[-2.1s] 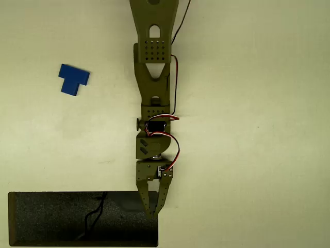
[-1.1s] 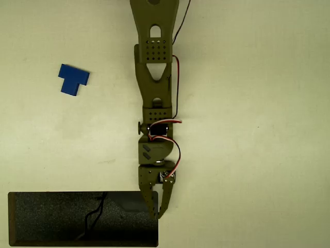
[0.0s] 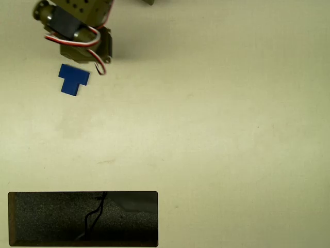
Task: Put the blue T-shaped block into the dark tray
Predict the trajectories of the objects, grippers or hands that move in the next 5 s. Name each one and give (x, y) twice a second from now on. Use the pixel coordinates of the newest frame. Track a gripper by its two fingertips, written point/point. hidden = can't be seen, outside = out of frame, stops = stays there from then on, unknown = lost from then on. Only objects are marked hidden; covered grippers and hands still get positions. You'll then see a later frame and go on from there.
blue T-shaped block: (74, 79) (74, 79) (72, 95) (69, 121) (65, 126) (65, 126) (99, 149) (117, 154) (121, 155) (121, 157) (111, 174)
olive green gripper: (96, 48)/(102, 48) (82, 55)/(88, 54) (75, 77)/(81, 77) (72, 95)/(77, 95) (61, 71)/(68, 70) (49, 109)/(56, 108) (81, 140)/(88, 139) (78, 118)/(84, 117) (114, 121)/(121, 120) (123, 144)/(130, 144) (113, 161)/(120, 161)

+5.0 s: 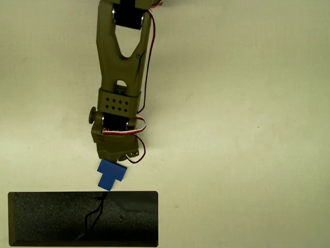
blue T-shaped block: (111, 174) (108, 191) hidden hidden hidden hidden hidden hidden hidden hidden hidden
olive green gripper: (113, 161)/(120, 161) (103, 203)/(112, 202) (159, 226)/(163, 224) (157, 219)/(161, 218) (156, 218)/(160, 218) stops

